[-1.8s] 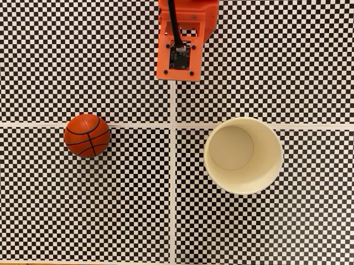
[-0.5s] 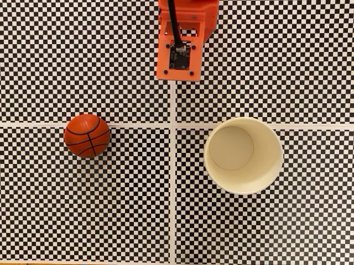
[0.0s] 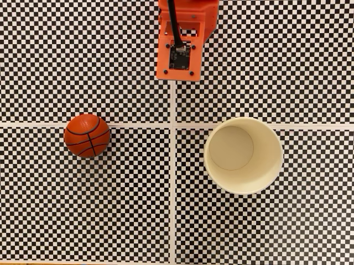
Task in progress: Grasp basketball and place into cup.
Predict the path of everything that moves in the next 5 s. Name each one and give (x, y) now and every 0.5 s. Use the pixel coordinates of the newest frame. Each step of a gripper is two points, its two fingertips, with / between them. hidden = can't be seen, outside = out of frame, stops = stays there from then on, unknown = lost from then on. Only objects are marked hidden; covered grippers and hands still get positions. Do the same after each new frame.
orange robot gripper: (176, 57)/(183, 59) (176, 57)/(183, 59) (176, 57)/(183, 59) (178, 55)/(185, 56) (166, 56)/(174, 58) (98, 71)/(109, 78) (44, 84)/(57, 95) (45, 88)/(58, 99) (51, 91)/(64, 102) (61, 97)/(74, 108) (73, 107)/(88, 120)

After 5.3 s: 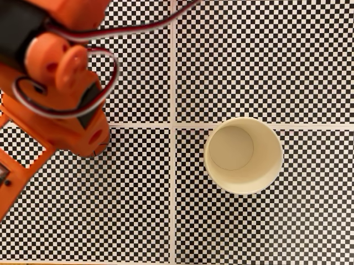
small orange basketball: (87, 135) hidden hidden hidden hidden hidden hidden hidden hidden hidden (97, 112)
orange robot gripper: (77, 114)/(96, 130) (77, 111)/(107, 137) (77, 109)/(111, 140) (74, 108)/(108, 141) (70, 107)/(105, 142) (72, 109)/(108, 143) (72, 108)/(107, 141) (68, 103)/(101, 136) (68, 102)/(102, 136) (66, 99)/(99, 133) (68, 96)/(101, 129)

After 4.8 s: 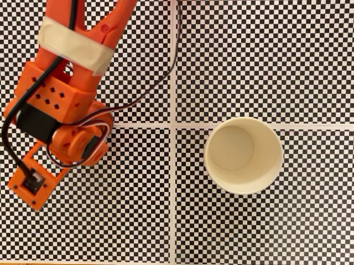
small orange basketball: (91, 120) (105, 100) hidden hidden hidden hidden hidden (99, 150) (93, 145) (86, 140) (124, 136)
orange robot gripper: (67, 97)/(100, 130) (70, 94)/(102, 127) (79, 93)/(112, 126) (87, 93)/(122, 125) (83, 109)/(118, 142) (81, 123)/(115, 157) (82, 132)/(115, 166) (84, 134)/(113, 164) (78, 130)/(107, 159) (68, 123)/(104, 155) (102, 122)/(144, 148)

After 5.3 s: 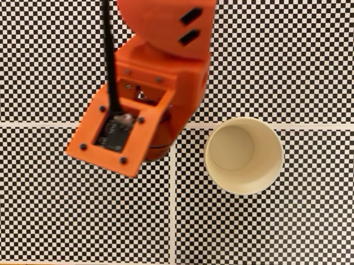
small orange basketball: (148, 134) (178, 130) (195, 129) (214, 127) (239, 142) (249, 157) (251, 165) (248, 170) hidden (244, 149) (244, 149)
white paper cup: (243, 156) (243, 156) (243, 156) (243, 156) (243, 156) (243, 156) (243, 156) (243, 156) (251, 152) (256, 150) (256, 150)
orange robot gripper: (125, 121)/(170, 143) (151, 119)/(203, 140) (164, 124)/(223, 138) (181, 128)/(244, 132) (203, 147)/(269, 145) (212, 161)/(280, 158) (214, 169)/(282, 166) (208, 172)/(279, 171) (202, 174)/(280, 175) (195, 170)/(268, 171) (177, 138)/(233, 141)

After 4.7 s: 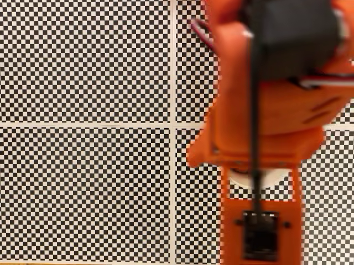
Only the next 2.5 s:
orange robot gripper: (192, 167)/(259, 168) (168, 115)/(214, 119) (151, 59)/(174, 61) (148, 34)/(168, 38) (156, 40)/(174, 43) (163, 63)/(179, 65)

